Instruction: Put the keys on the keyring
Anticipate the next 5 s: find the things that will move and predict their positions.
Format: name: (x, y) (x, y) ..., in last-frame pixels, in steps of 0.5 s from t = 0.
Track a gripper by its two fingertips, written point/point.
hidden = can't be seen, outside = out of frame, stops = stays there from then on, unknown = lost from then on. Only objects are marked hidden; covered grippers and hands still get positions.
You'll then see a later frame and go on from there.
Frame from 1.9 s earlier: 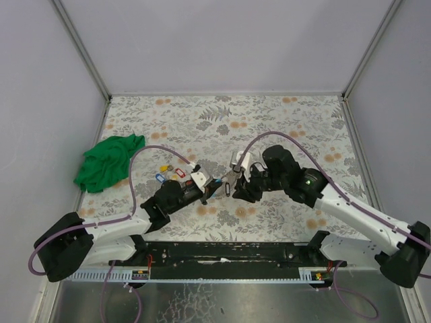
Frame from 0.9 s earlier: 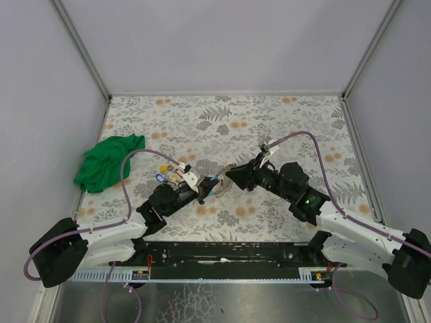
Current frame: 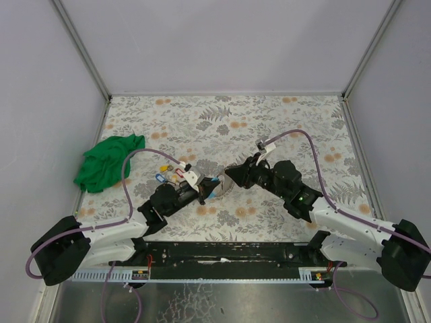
robot's left gripper: (220, 180)/(220, 180) (220, 181)/(221, 181) (222, 181)/(223, 182) (222, 183)/(222, 183) (221, 183)/(221, 184) (222, 186)/(223, 186) (222, 185)/(223, 186) (224, 185)/(225, 186) (222, 185)/(223, 186) (223, 186)/(223, 186) (225, 184)/(227, 187)
robot's right gripper: (226, 170)/(229, 169) (227, 171)/(227, 171) (230, 172)/(230, 172) (228, 170)/(229, 170) (231, 175)/(233, 173) (231, 177)/(233, 175) (230, 178)/(230, 178) (231, 176)/(231, 176) (230, 177)/(230, 177) (233, 178)/(233, 178) (230, 171)/(230, 171)

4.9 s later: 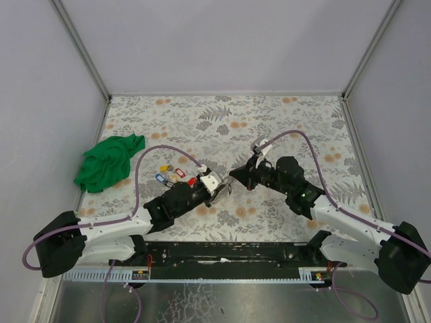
large metal keyring with blue handle: (222, 190) (227, 193) (224, 189) (223, 194) (224, 195) (224, 190) (227, 188) (232, 190) (234, 191) stops
robot's left gripper: (225, 184)/(226, 185) (215, 181)/(223, 191) (210, 172)/(216, 179) (217, 175)/(220, 180) (221, 177)/(221, 180) (219, 173)/(220, 173) (221, 177)/(221, 178) (221, 180)/(221, 181) (222, 181)/(222, 182) stops
robot's right gripper: (231, 172)/(231, 172) (229, 172)/(229, 172) (225, 175)/(225, 175) (223, 177)/(223, 177) (222, 179)/(222, 179) (226, 182)/(227, 177) (230, 180)/(230, 174) (225, 177)/(225, 173) (223, 182)/(222, 180) stops

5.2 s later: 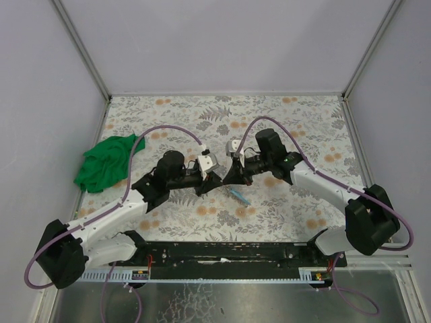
large metal keyring with blue handle: (234, 194) (228, 193) (218, 186) (222, 200) (220, 203) (220, 204) (222, 203) (223, 200) (223, 192) stops
robot's left gripper: (223, 181)/(224, 184) (210, 181)/(215, 187) (214, 180)/(216, 183) (216, 177)/(218, 179) (219, 179)/(221, 181) (212, 176)/(214, 179) (218, 180)/(219, 182) (218, 178)/(218, 179) (218, 176)/(219, 176) stops
robot's right gripper: (223, 182)/(223, 182) (223, 180)/(223, 180) (222, 172)/(222, 172) (222, 180)/(222, 180) (220, 185)/(220, 185) (220, 183)/(220, 183) (219, 183)/(219, 183) (222, 182)/(223, 178) (225, 191)/(229, 182) (229, 189)/(229, 189) (231, 188)/(232, 186)

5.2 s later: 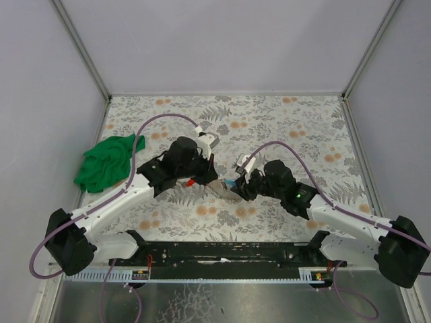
large metal keyring with blue handle: (224, 188) (225, 191) (228, 192) (227, 197) (227, 194) (226, 191) (228, 191) (227, 193) (226, 193) (226, 195) (228, 197)
key with black tag: (224, 185) (227, 185) (229, 187) (231, 191) stops
robot's right gripper: (231, 189)/(234, 182) (224, 177)/(225, 171) (221, 180)/(221, 180) (223, 181)/(223, 181) (226, 179)/(226, 179) (225, 176)/(225, 176) (225, 177)/(225, 177) (227, 184)/(228, 180) (231, 180)/(232, 173) (228, 178)/(229, 174) (226, 180)/(226, 179)

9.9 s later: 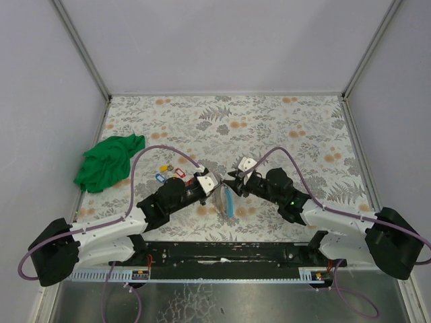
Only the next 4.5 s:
robot's left gripper: (223, 183)/(223, 184) (224, 185)/(224, 186) (224, 186)/(225, 187) (224, 187)/(224, 187) (223, 187)/(224, 188) (224, 187)/(224, 188) (217, 182)/(221, 190) (216, 176)/(220, 182) (220, 178)/(222, 181) (223, 181)/(223, 182)
robot's right gripper: (224, 180)/(228, 173) (227, 187)/(229, 178) (226, 185)/(227, 181) (225, 181)/(225, 181) (222, 181)/(222, 179) (221, 181)/(221, 180) (224, 177)/(224, 177) stops

